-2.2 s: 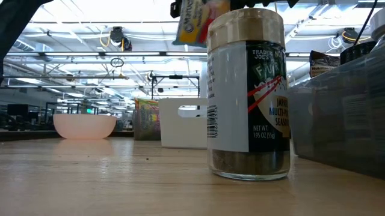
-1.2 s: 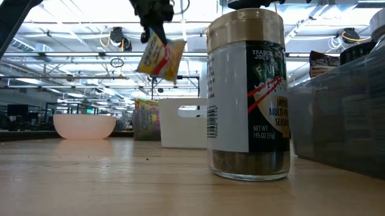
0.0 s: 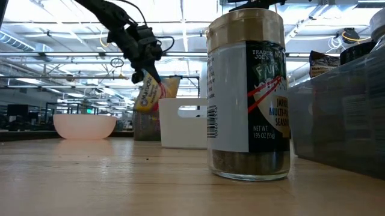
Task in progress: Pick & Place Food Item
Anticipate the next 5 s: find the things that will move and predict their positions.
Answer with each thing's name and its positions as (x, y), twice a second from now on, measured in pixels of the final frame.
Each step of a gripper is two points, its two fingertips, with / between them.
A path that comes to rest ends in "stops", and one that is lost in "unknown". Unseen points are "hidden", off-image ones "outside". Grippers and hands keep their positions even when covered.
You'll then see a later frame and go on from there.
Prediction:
yellow Maruchan ramen packet: (156, 95) (159, 101) (162, 107) (156, 115) stops
robot's left gripper: (160, 81)/(160, 81) (166, 88)/(166, 88) (167, 90)/(167, 90) (160, 104)/(160, 104) (160, 104)/(162, 101) (166, 61)/(169, 53) outside outside outside outside outside
robot's right gripper: (227, 4)/(229, 14) (227, 4)/(229, 15) (227, 5)/(229, 16) (227, 5)/(229, 15) (227, 4)/(229, 15) (227, 4)/(229, 15) (224, 14)/(226, 26) (221, 1)/(220, 16) outside/(219, 3) outside outside

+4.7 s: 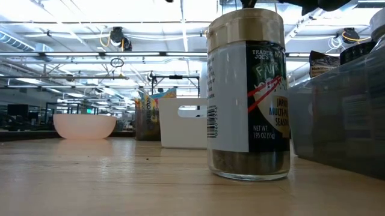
furikake seasoning jar: (248, 95) (248, 95) (248, 95) (248, 95) (248, 95) (248, 95) (248, 95) (248, 95) (248, 95) (250, 95) (266, 94)
robot's left gripper: outside outside outside outside outside outside outside outside (197, 26)/outside (200, 65)/(199, 8) (234, 85)/(254, 39)
robot's right gripper: outside outside outside outside outside outside outside outside/(218, 15) outside/(234, 8) outside/(254, 15) outside/(262, 25)

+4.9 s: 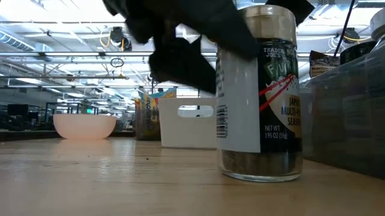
furikake seasoning jar: (259, 94) (295, 95) (299, 98) (303, 99) (305, 100) (296, 102) (292, 104) (283, 108) (277, 110) stops
robot's left gripper: (224, 89)/(239, 46) (255, 98)/(283, 54) (266, 89)/(298, 46) (269, 88)/(296, 55) (260, 97)/(283, 72) (253, 110)/(275, 88) (251, 108)/(275, 90) (251, 112)/(274, 92) (225, 46)/(239, 13) outside outside
robot's right gripper: outside/(257, 20) outside/(264, 27) outside/(265, 30) outside/(265, 30) (292, 11)/(273, 40) (333, 17)/(305, 49) (313, 36)/(291, 58) (285, 47)/(273, 62) (264, 9)/(254, 30) outside/(247, 28) outside/(242, 22)

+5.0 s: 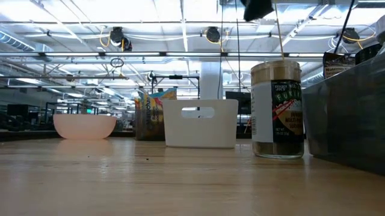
furikake seasoning jar: (277, 110) (277, 110) (278, 110) (278, 110) (277, 110) (277, 110) (266, 62) (259, 25) hidden hidden hidden
robot's right gripper: outside/(242, 22) (270, 31)/(235, 57) (275, 74)/(246, 88) (289, 91)/(258, 102) (278, 95)/(252, 106) (276, 97)/(254, 105) (273, 80)/(252, 90) outside/(247, 1) outside outside outside

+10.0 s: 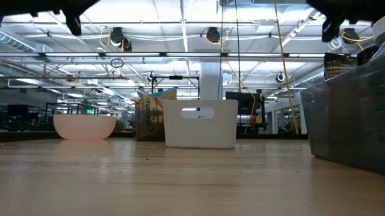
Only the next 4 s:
robot's left gripper: outside (103, 16)/(99, 8) (106, 30)/(105, 28) (98, 31)/(98, 31) (97, 39)/(96, 37) stops
robot's right gripper: outside (300, 31)/(300, 31) (298, 48)/(298, 48) (301, 52)/(301, 52) (302, 65)/(302, 65) (312, 51)/(312, 51) (309, 49)/(309, 49) stops

